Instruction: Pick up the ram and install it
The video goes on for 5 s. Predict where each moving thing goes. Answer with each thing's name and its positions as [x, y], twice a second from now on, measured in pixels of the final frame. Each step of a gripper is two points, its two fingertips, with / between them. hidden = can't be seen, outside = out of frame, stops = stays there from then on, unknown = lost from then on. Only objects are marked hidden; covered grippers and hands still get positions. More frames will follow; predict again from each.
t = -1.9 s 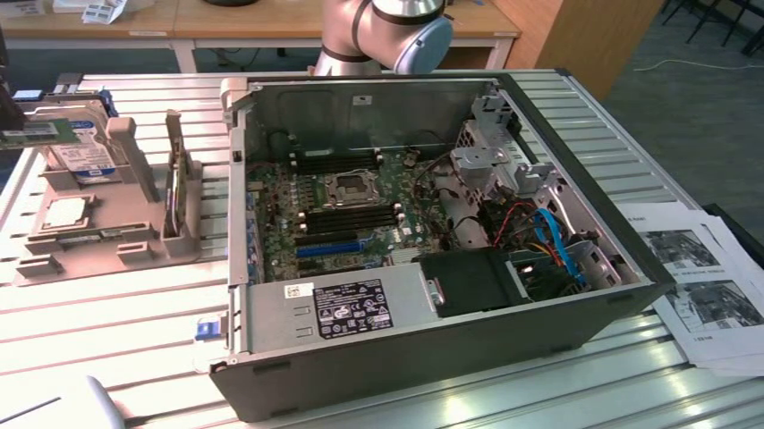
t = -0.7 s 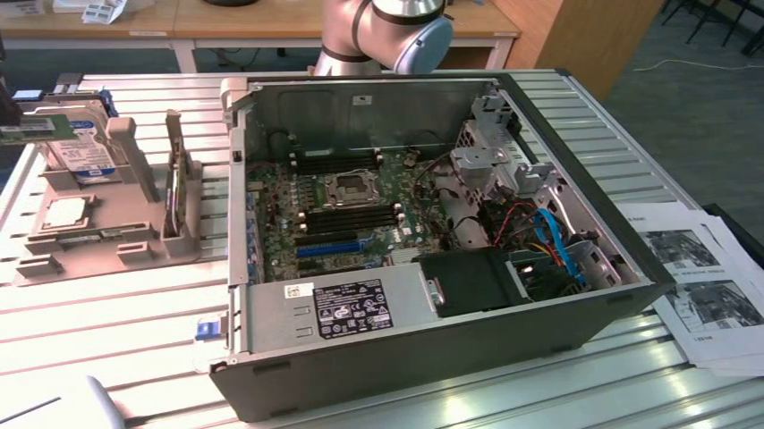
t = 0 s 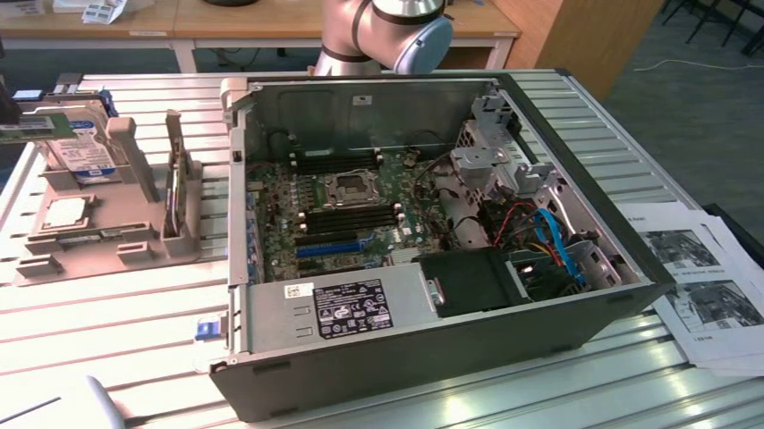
green RAM stick: [0, 132] [0, 132] [0, 131] [1, 130] [4, 130] [9, 129] [17, 129] [28, 128] [39, 127] [51, 126] [61, 126]
black robot gripper: [8, 125]/[11, 122] [10, 125]/[12, 122] [13, 125]/[16, 122] [18, 124]/[20, 121] [23, 124]/[26, 120] [31, 124]/[33, 120] [41, 123]/[43, 120] [52, 123]/[54, 119] [62, 122]/[64, 119] [72, 122]/[75, 118] [83, 122]/[85, 118]

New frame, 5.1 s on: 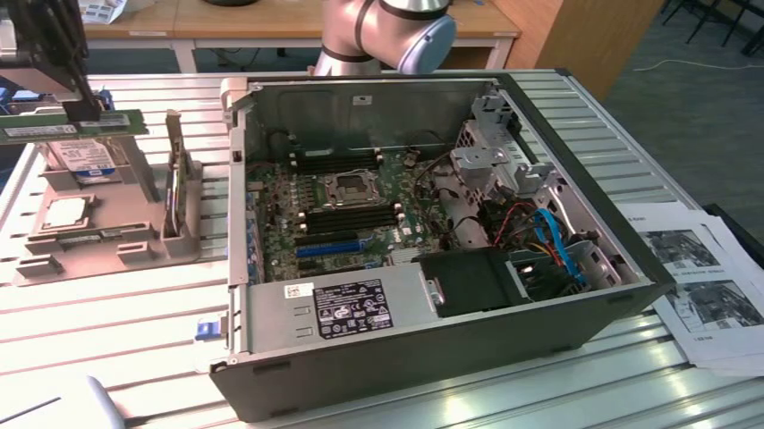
green RAM stick: [63, 126] [75, 126] [89, 125] [106, 124] [120, 124] [132, 123] [145, 123] [157, 122] [171, 121] [184, 121] [198, 120]
black robot gripper: [85, 122]/[87, 118] [97, 121]/[100, 117] [112, 120]/[115, 117] [130, 119]/[132, 116] [144, 118]/[146, 115] [156, 118]/[158, 114] [168, 118]/[170, 114] [181, 117]/[182, 114] [194, 116]/[196, 113] [208, 116]/[210, 112] [222, 115]/[223, 112]

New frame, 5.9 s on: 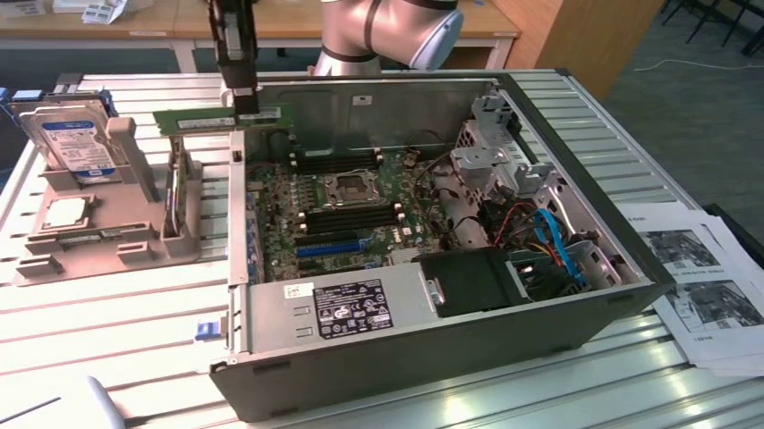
green RAM stick: [223, 119] [237, 118] [252, 118] [266, 117] [283, 116] [302, 115] [315, 114] [327, 114] [338, 114] [343, 114] [347, 113]
black robot gripper: [247, 114]/[248, 111] [261, 114]/[262, 110] [275, 113]/[277, 109] [290, 112]/[291, 109] [307, 112]/[308, 108] [326, 111]/[326, 107] [339, 110]/[339, 107] [351, 110]/[351, 106] [363, 110]/[363, 106] [368, 109]/[368, 106] [371, 109]/[371, 105]

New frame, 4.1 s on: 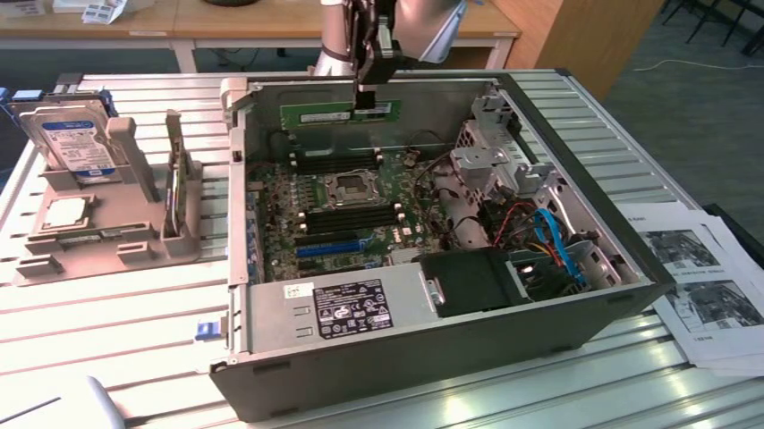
green RAM stick: [340, 114] [344, 114] [348, 113] [351, 113] [352, 114] [352, 116] [352, 122] [352, 127] [352, 132] stops
black robot gripper: [365, 110]/[365, 106] [369, 109]/[369, 106] [372, 109]/[372, 105] [376, 108]/[376, 105] [377, 109]/[377, 106] [377, 112]/[377, 108] [377, 117]/[377, 113] [376, 123]/[376, 119] [375, 127]/[375, 123] stops

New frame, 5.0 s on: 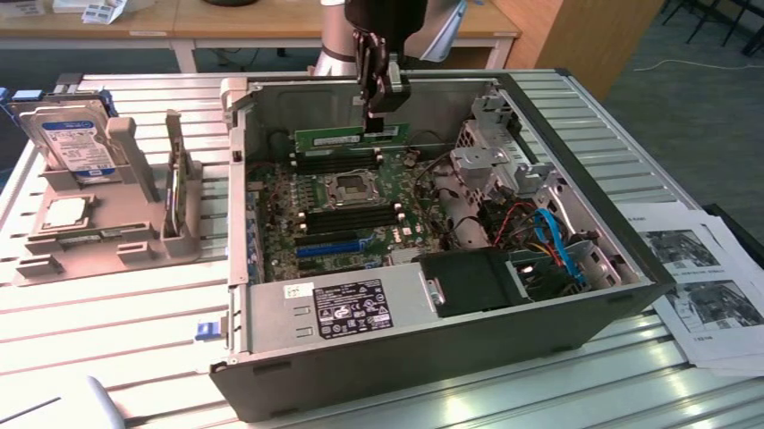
green RAM stick: [352, 137] [352, 138] [351, 139] [351, 142] [350, 148] [349, 152] [349, 155] [349, 159] [348, 162] [347, 165] [346, 170]
black robot gripper: [375, 132]/[375, 129] [374, 133]/[374, 130] [374, 134]/[374, 131] [373, 137]/[373, 133] [373, 143]/[373, 139] [372, 147]/[372, 144] [372, 151]/[372, 148] [371, 155]/[371, 152] [371, 159]/[371, 155] [371, 162]/[371, 159] [370, 166]/[370, 163]

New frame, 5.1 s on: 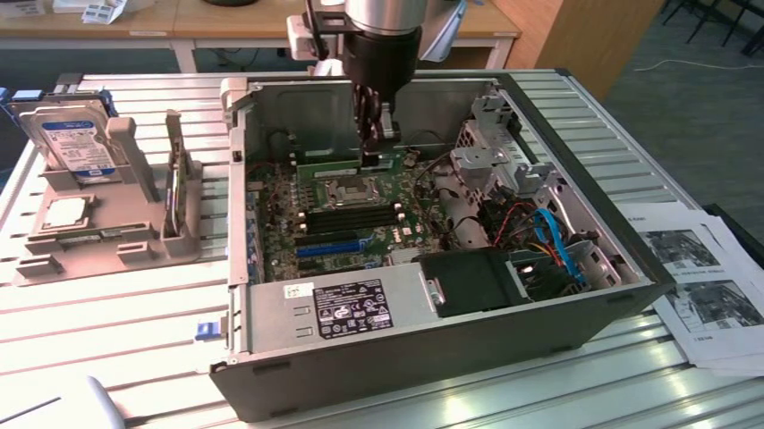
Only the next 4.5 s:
green RAM stick: [346, 170] [346, 175] [346, 180] [345, 184] [345, 188] [345, 191] [345, 194] [345, 196] stops
black robot gripper: [370, 167]/[370, 163] [370, 172]/[370, 169] [369, 177]/[369, 174] [368, 182]/[368, 178] [368, 185]/[368, 182] [368, 188]/[368, 185] [368, 191]/[368, 188] [367, 194]/[367, 190] stops

